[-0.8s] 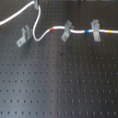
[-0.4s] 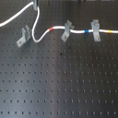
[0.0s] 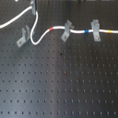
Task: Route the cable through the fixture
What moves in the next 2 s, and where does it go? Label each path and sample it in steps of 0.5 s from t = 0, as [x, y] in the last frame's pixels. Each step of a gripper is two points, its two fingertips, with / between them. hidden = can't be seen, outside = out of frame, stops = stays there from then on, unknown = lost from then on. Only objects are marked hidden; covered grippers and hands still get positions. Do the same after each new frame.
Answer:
robot gripper: [34, 15]/[36, 14] [27, 13]/[30, 13] [23, 14]/[25, 13] [22, 16]/[24, 16] [20, 19]/[23, 19]

